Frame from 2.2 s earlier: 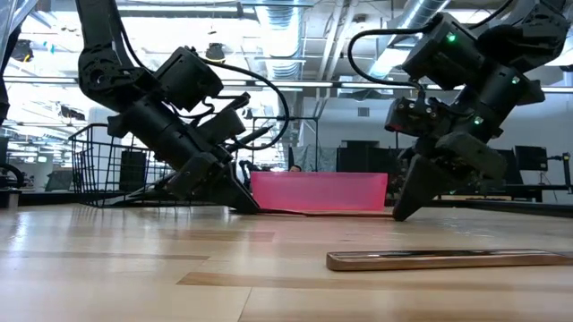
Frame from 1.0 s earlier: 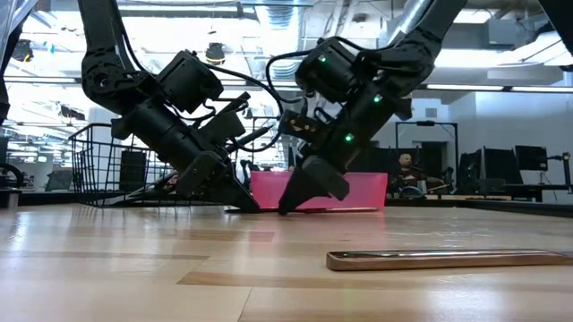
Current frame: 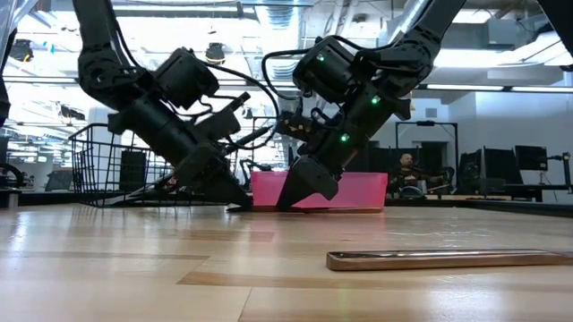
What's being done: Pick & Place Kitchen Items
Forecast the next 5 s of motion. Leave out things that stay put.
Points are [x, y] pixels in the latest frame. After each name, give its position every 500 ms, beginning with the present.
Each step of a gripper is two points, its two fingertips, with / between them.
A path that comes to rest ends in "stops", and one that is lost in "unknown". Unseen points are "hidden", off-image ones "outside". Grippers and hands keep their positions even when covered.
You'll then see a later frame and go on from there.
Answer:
copper table knife: [304, 209] [315, 210] [319, 210] [320, 210] [319, 210] [317, 209] [317, 177] [318, 136] [319, 96] [335, 163] hidden
robot's left gripper: [246, 208]/[246, 209] [246, 189]/[245, 191] [244, 208]/[241, 215] [238, 228]/[238, 228] [239, 227]/[239, 227] [239, 228]/[239, 228] [243, 214]/[243, 214] [239, 69]/[236, 58] outside outside outside
robot's right gripper: [288, 222]/[288, 222] [288, 212]/[288, 212] [282, 214]/[282, 214] [276, 208]/[276, 208] [281, 181]/[283, 178] [311, 226]/[311, 220] [322, 227]/[322, 227] [312, 187]/[312, 187] [314, 97]/[314, 97] [325, 162]/[325, 162] [322, 191]/[324, 190]

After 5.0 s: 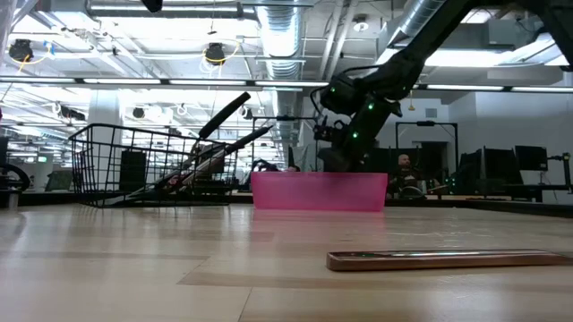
copper table knife: [546, 259] [546, 259] [546, 259] [535, 256] [450, 240] [378, 225] [366, 218] [361, 217] [358, 215] [357, 214] [353, 215]
robot's left gripper: outside outside outside outside outside outside outside [225, 125]/[217, 117] [244, 181]/[233, 182] [256, 211]/[251, 217] [256, 216]/[255, 216]
robot's right gripper: [323, 192]/[324, 191] [328, 90]/[332, 98] [465, 77]/[438, 100] [547, 264]/[482, 252] [472, 262]/[467, 259] [377, 234]/[377, 234] [357, 215]/[357, 215] [356, 214]/[356, 214] [351, 212]/[351, 212] [348, 211]/[348, 211] [344, 209]/[344, 209]

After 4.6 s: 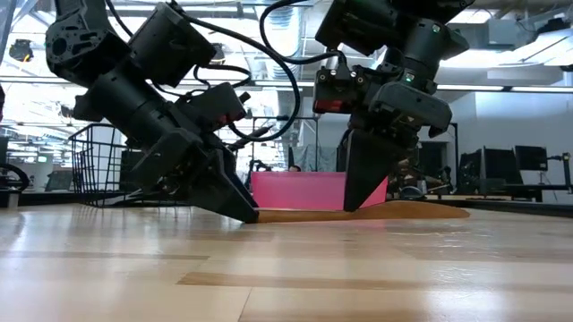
copper table knife: [356, 214] [352, 215] [347, 208] [338, 187] [329, 174] [330, 174] [332, 166] [328, 131] [324, 96] [326, 102] [333, 135]
robot's left gripper: [257, 212]/[253, 217] [255, 216]/[255, 216] [253, 213]/[253, 213] [265, 143]/[265, 143] [267, 135]/[267, 135] [266, 137]/[266, 137] [265, 138]/[265, 138] [260, 97]/[260, 89] outside outside outside
robot's right gripper: [346, 210]/[346, 210] [338, 206]/[338, 206] [335, 167]/[333, 169] outside [349, 89]/[346, 95] [313, 196]/[311, 191] [317, 193]/[316, 192] [316, 159]/[315, 159] [303, 92]/[303, 92] [306, 101]/[307, 101] [315, 138]/[316, 138]

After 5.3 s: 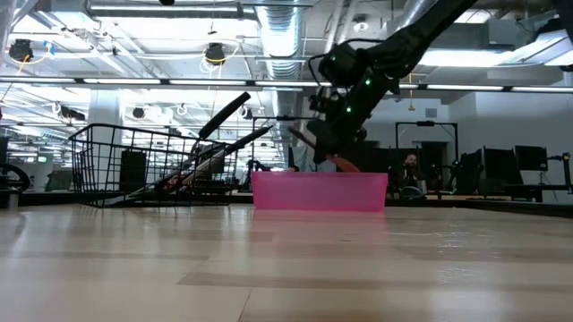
robot's left gripper: outside outside outside outside outside outside outside [142, 15]/[142, 15] [135, 24]/[134, 24] [136, 28]/[136, 28] [141, 38]/[141, 38]
robot's right gripper: [314, 161]/[314, 161] [312, 168]/[312, 168] [312, 171]/[313, 171] [308, 171]/[312, 170] [305, 45]/[309, 55] outside outside outside/[454, 13] [457, 28]/[447, 40] [451, 50]/[443, 60] [446, 75]/[439, 84]

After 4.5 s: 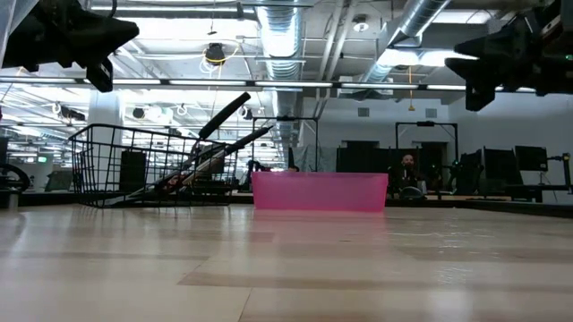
robot's left gripper: [136, 28]/[136, 28] [141, 38]/[141, 38] [145, 53]/[145, 53] [146, 58]/[146, 58] [142, 40]/[142, 40] [144, 37]/[144, 37] [155, 53]/[155, 53] stops
robot's right gripper: [451, 50]/[443, 60] [446, 75]/[439, 84] [442, 81]/[437, 90] stops

